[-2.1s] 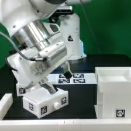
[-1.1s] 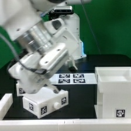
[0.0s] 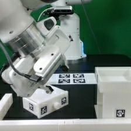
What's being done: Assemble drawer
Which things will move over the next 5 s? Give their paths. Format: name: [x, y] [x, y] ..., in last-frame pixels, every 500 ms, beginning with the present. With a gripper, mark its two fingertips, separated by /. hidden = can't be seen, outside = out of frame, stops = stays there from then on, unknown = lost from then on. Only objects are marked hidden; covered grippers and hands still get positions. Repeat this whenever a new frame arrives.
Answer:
white drawer with knob: [45, 101] [45, 102] [45, 102] [45, 102] [45, 102] [45, 102] [45, 101] [45, 101] [46, 100] [46, 100] [43, 85]
gripper: [64, 73]/[51, 91] [63, 73]/[55, 93] [66, 76]/[54, 95] [71, 82]/[56, 94] [63, 89]/[45, 101] [67, 97]/[50, 110] [67, 100]/[50, 113] [65, 102]/[53, 112] [61, 106]/[57, 109] [61, 105]/[57, 109] [58, 83]/[54, 86]

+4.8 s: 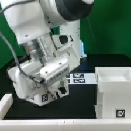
white drawer with knob: [45, 90] [39, 77] [37, 84] [42, 88] [46, 92] [45, 103] [45, 103] stops
gripper: [61, 93]/[57, 96] [52, 76]/[48, 78] [51, 78]/[46, 80] [65, 81]/[60, 83] [59, 85]/[54, 87] [58, 85]/[46, 90] [60, 84]/[41, 92] [50, 76]/[33, 84] [48, 73]/[37, 86] [52, 69]/[54, 80] [50, 69]/[55, 78]

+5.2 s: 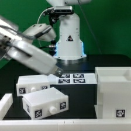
white drawer with knob: [45, 104] [45, 104] [45, 104] [45, 104] [45, 104] [45, 104] [45, 104] [45, 103] [44, 102] [43, 101] [43, 100]
gripper: [48, 69]/[57, 75] [51, 68]/[62, 73] [55, 75]/[75, 76] [49, 75]/[73, 76] [54, 75]/[81, 73] [40, 84]/[67, 79] [42, 87]/[67, 82] [42, 107]/[67, 101] [39, 112]/[64, 106] [33, 114]/[58, 109] [30, 113]/[54, 109]

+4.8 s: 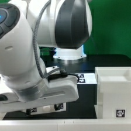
white drawer with knob: [43, 100] [43, 100] [43, 99] [45, 99] [46, 98] stops
gripper: [30, 113]/[54, 109] [30, 113]/[54, 109] [30, 111]/[54, 109] [30, 108]/[54, 106] [32, 97]/[55, 95] [33, 91]/[55, 90] [33, 89]/[55, 89] [29, 84]/[52, 83] [29, 91]/[52, 89] [27, 93]/[50, 92] [27, 101]/[50, 100]

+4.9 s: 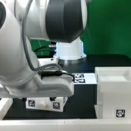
white drawer with knob: [46, 99] [46, 99] [47, 98] [45, 98] [44, 97] [40, 88] [36, 76] [35, 89] [33, 102] [31, 106] [30, 106]
gripper: [27, 100]/[50, 99] [28, 105]/[51, 104] [30, 107]/[52, 107] [35, 107]/[47, 107] [38, 107]/[43, 107] [33, 82]/[40, 82] [28, 67]/[35, 67] [37, 81]/[45, 81] [29, 86]/[36, 87] [23, 88]/[31, 88] [15, 86]/[40, 90]

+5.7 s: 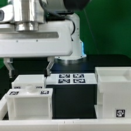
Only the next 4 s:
gripper: [17, 76]/[44, 76] [25, 77]/[51, 75] [17, 81]/[43, 79] [21, 76]/[46, 73] [17, 80]/[42, 77] [21, 84]/[45, 81] [17, 83]/[41, 80] [16, 83]/[41, 78] [15, 83]/[41, 79]

